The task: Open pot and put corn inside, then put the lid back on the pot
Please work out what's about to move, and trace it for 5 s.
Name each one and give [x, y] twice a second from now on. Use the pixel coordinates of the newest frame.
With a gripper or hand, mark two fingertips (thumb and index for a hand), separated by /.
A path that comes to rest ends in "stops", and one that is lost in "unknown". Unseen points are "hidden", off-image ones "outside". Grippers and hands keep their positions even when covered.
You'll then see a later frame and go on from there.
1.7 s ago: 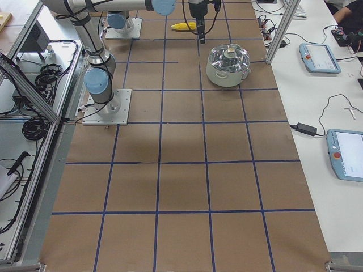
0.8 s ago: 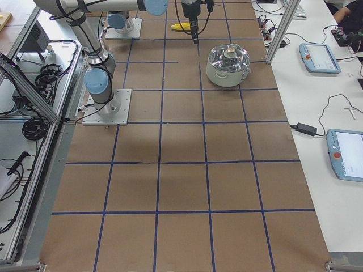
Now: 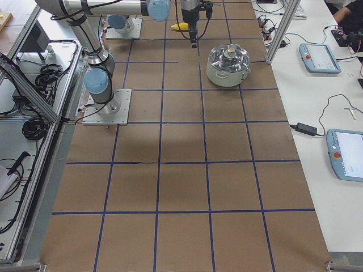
robot's right gripper: [194, 37]/[195, 48] [196, 40]/[196, 51] [209, 38]/[210, 48] [220, 38]/[222, 49] [231, 44]/[234, 54] [235, 48]/[237, 58] [233, 49]/[235, 58] [232, 50]/[234, 59] [231, 50]/[232, 59] [230, 52]/[231, 58] [231, 50]/[232, 55]

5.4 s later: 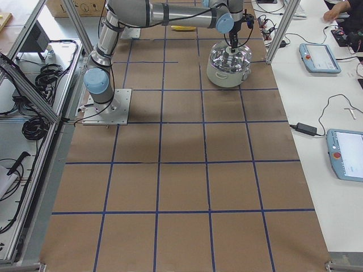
glass pot lid: [231, 55] [225, 47] [215, 43] [197, 47] [191, 49] stops
yellow corn cob: [184, 27] [184, 27] [184, 27] [184, 27] [184, 27] [188, 25] [196, 22] [209, 26] [216, 32] [222, 37] [229, 43]
robot's left gripper: outside outside [195, 4]/[196, 11] [192, 19]/[192, 26] [190, 24]/[189, 30] [190, 27]/[190, 29] [200, 23]/[200, 25] [216, 27]/[216, 29] [229, 38]/[230, 40] [233, 42]/[233, 44] [237, 43]/[237, 45]
robot's right gripper: [232, 47]/[233, 52] [229, 40]/[231, 45] [212, 31]/[214, 36] [198, 39]/[199, 45] [191, 41]/[192, 47] stops

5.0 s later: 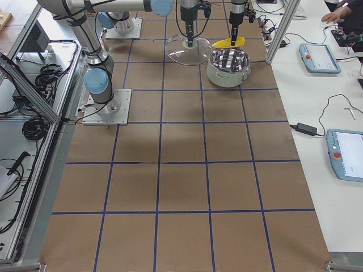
glass pot lid: [188, 50] [188, 50] [188, 50] [191, 50] [201, 51] [216, 50] [222, 52] [226, 54] [226, 56] [228, 57] [228, 58]
yellow corn cob: [229, 43] [232, 45] [230, 58] [227, 69] stops
bystander's hand: [327, 22]/[321, 20] [327, 22]/[321, 20] [327, 22]/[321, 20] [327, 22]/[321, 20] [327, 22]/[321, 20] [327, 22]/[321, 20] [330, 18]/[326, 16] [335, 12]/[331, 11] outside outside outside
robot's left gripper: [237, 43]/[237, 45] [240, 44]/[240, 47] [240, 39]/[240, 47] [237, 33]/[238, 41] [228, 18]/[228, 26] [208, 3]/[209, 10] outside outside stops
robot's right gripper: [190, 41]/[190, 47] [190, 41]/[190, 47] [190, 41]/[190, 47] [190, 41]/[191, 47] [201, 42]/[202, 48] [215, 41]/[217, 46] [227, 45]/[229, 50] [226, 47]/[228, 52] [225, 49]/[227, 53] [228, 50]/[230, 55] [229, 50]/[231, 55]

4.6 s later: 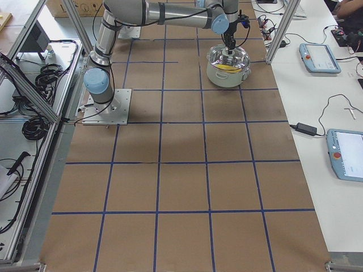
robot's right gripper: [228, 50]/[230, 55] [229, 50]/[231, 55] [229, 51]/[231, 56] [229, 51]/[231, 56] [229, 51]/[231, 56] [229, 51]/[232, 56] [229, 51]/[231, 55] [229, 51]/[231, 56] [231, 49]/[234, 55] [234, 46]/[238, 53] [231, 41]/[234, 50]

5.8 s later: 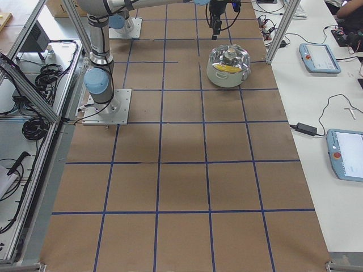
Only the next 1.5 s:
robot's right gripper: [213, 30]/[215, 41] [197, 29]/[199, 40] [190, 31]/[191, 42] [190, 31]/[191, 42]

